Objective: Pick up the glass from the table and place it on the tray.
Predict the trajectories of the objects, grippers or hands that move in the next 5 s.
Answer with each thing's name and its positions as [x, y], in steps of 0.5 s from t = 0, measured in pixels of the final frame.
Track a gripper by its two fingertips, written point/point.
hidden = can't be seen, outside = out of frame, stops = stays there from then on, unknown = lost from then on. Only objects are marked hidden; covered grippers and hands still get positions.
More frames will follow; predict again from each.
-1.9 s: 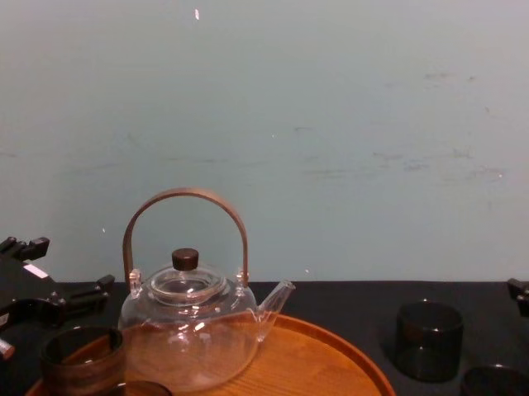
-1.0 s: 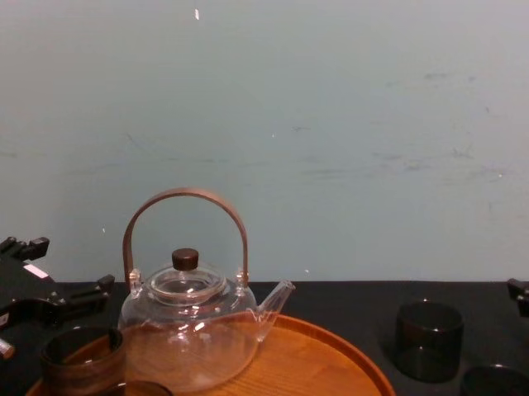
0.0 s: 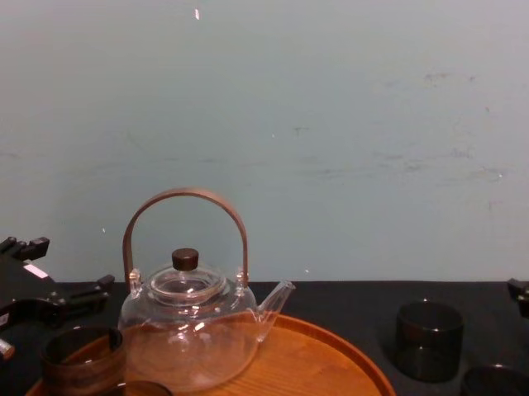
right gripper: [512, 288]/[527, 265] [524, 294]/[527, 271] outside outside outside outside outside outside [489, 394]/[524, 372] [488, 394]/[520, 370] [488, 394]/[519, 369]

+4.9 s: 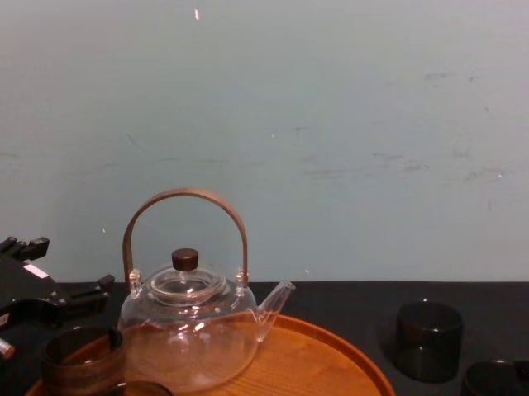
dark tinted glass: [498, 388] [498, 384] [474, 334] [373, 325] [324, 362] [291, 388] [286, 394] stops
right gripper: [488, 394]/[519, 370] [488, 394]/[520, 365] [463, 330]/[498, 290] [360, 324]/[398, 278] [308, 369]/[342, 327] [273, 394]/[306, 369] [268, 394]/[302, 387] [268, 394]/[304, 391] [266, 394]/[306, 391] [305, 394]/[343, 382] [389, 394]/[425, 362]

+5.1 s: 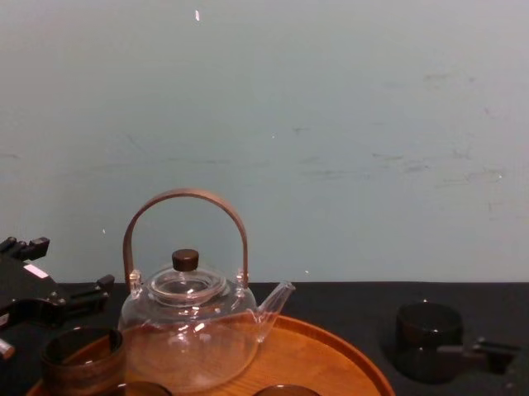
dark tinted glass: [429, 342] [429, 342] [429, 342] [429, 342] [429, 342] [429, 342] [429, 342] [431, 340] [433, 330] [406, 304] [374, 309]
right gripper: [408, 394]/[443, 358] [465, 355]/[512, 319] [452, 351]/[502, 320] [436, 346]/[487, 321] [418, 341]/[466, 318] [406, 338]/[452, 314] [401, 339]/[445, 315] [403, 338]/[444, 315] [405, 328]/[449, 304] [381, 306]/[423, 274] [351, 314]/[392, 276]

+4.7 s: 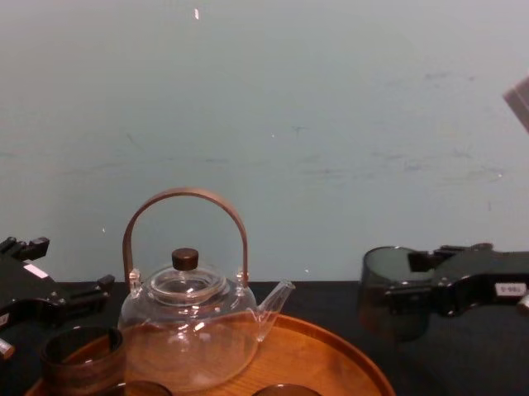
dark tinted glass: [395, 294] [359, 318] [324, 343] [317, 358] [317, 363] stops
right gripper: [372, 297]/[413, 262] [337, 325]/[378, 286] [301, 354]/[342, 310] [294, 369]/[332, 325] [295, 373]/[333, 329] [294, 374]/[335, 328] [298, 368]/[338, 322] [324, 332]/[364, 290] [393, 263]/[438, 230] [439, 263]/[487, 235] [479, 280]/[527, 257]

